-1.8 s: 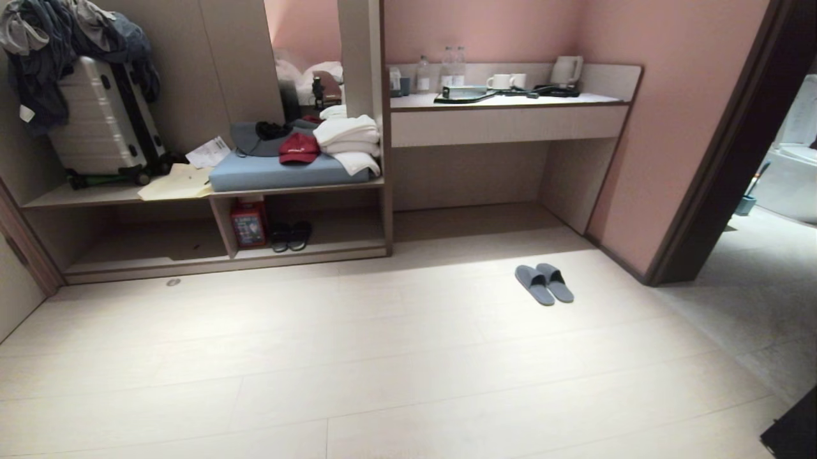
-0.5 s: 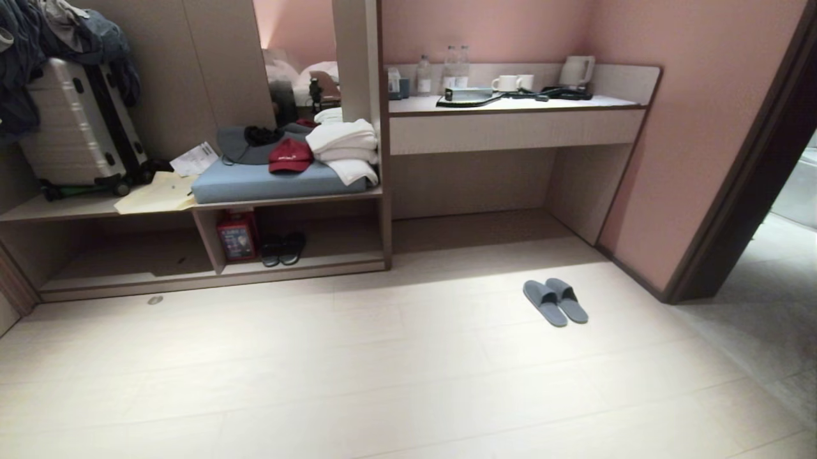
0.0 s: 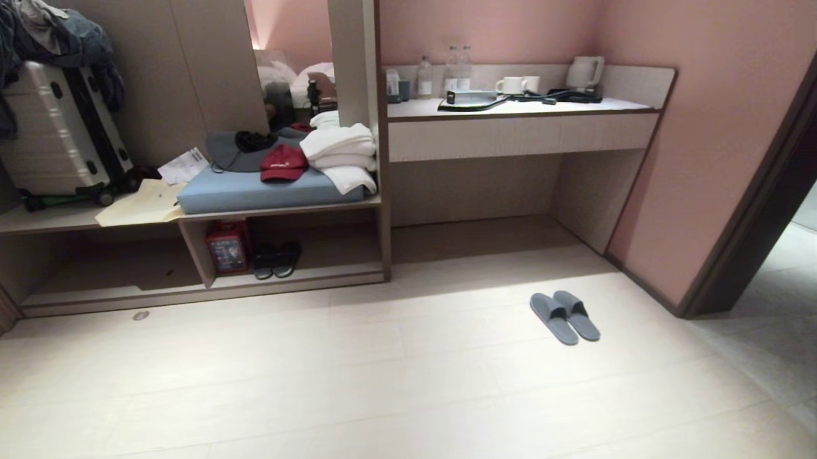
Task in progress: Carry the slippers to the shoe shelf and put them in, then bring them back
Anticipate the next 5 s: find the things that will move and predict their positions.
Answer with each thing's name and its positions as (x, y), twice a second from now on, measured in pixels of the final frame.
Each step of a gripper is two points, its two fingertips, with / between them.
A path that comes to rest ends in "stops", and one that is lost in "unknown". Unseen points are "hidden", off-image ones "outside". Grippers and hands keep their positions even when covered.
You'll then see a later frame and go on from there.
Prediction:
gray slipper: (553, 319) (562, 337) (575, 359) (585, 376) (586, 382) (563, 384) (537, 385) (509, 386) (481, 387) (454, 387) (451, 383)
gray slipper: (576, 315) (588, 333) (602, 354) (613, 371) (614, 377) (592, 379) (566, 381) (539, 381) (512, 382) (485, 384) (482, 379)

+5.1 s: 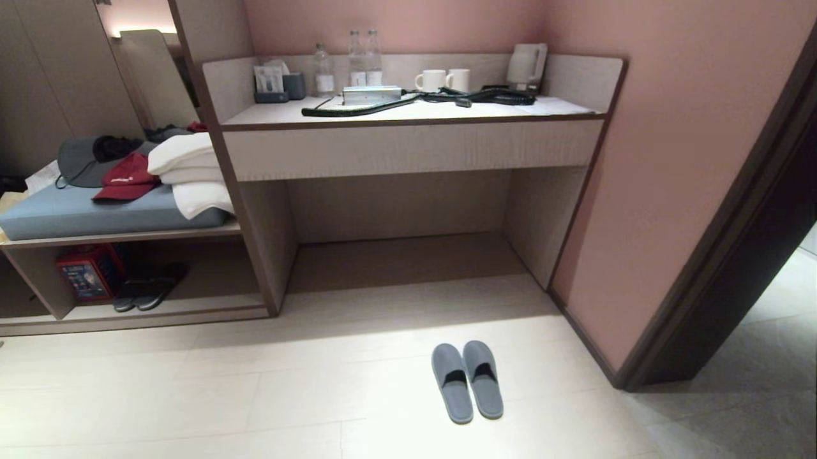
gray slipper: (452, 382) (452, 362) (453, 342) (454, 323) (457, 302) (459, 283) (463, 264) (468, 243) (474, 222) (480, 201) (490, 176)
gray slipper: (483, 379) (484, 358) (486, 338) (489, 318) (492, 298) (496, 278) (502, 259) (511, 238) (521, 216) (531, 194) (547, 169)

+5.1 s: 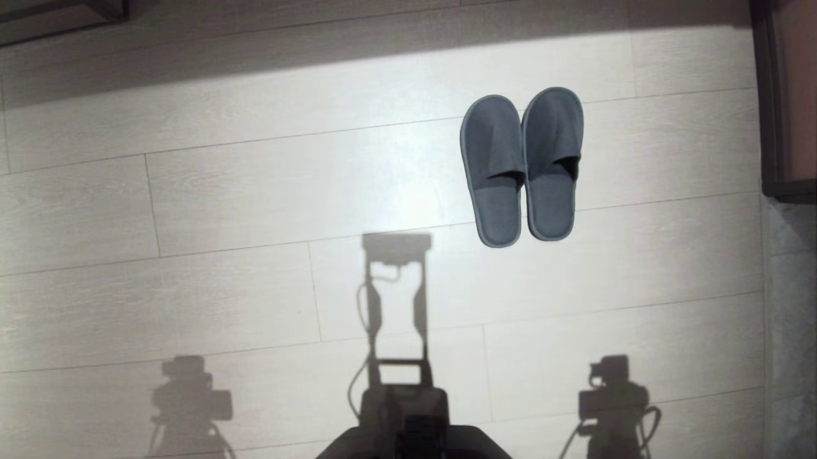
gray slipper: (493, 170) (508, 140) (516, 125) stops
gray slipper: (551, 162) (577, 132) (591, 117) stops
robot's right gripper: outside outside outside outside (797, 353)/(799, 353) (665, 231)/(667, 231) (597, 217)/(634, 203) (570, 180)/(630, 167) (556, 151)/(623, 141) (541, 126)/(608, 117) (541, 104)/(590, 96)

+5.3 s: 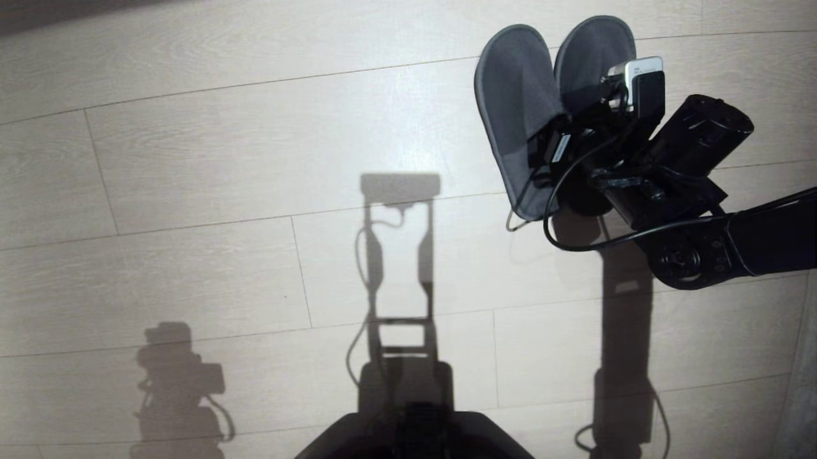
gray slipper: (518, 121) (616, 109) (715, 97) hidden (813, 402) (801, 420) (792, 436) stops
gray slipper: (594, 115) (694, 94) (794, 73) hidden hidden hidden hidden hidden hidden hidden hidden
robot's right gripper: (549, 102)/(572, 98) (586, 71)/(589, 71) (749, 21)/(753, 20) outside outside outside outside stops

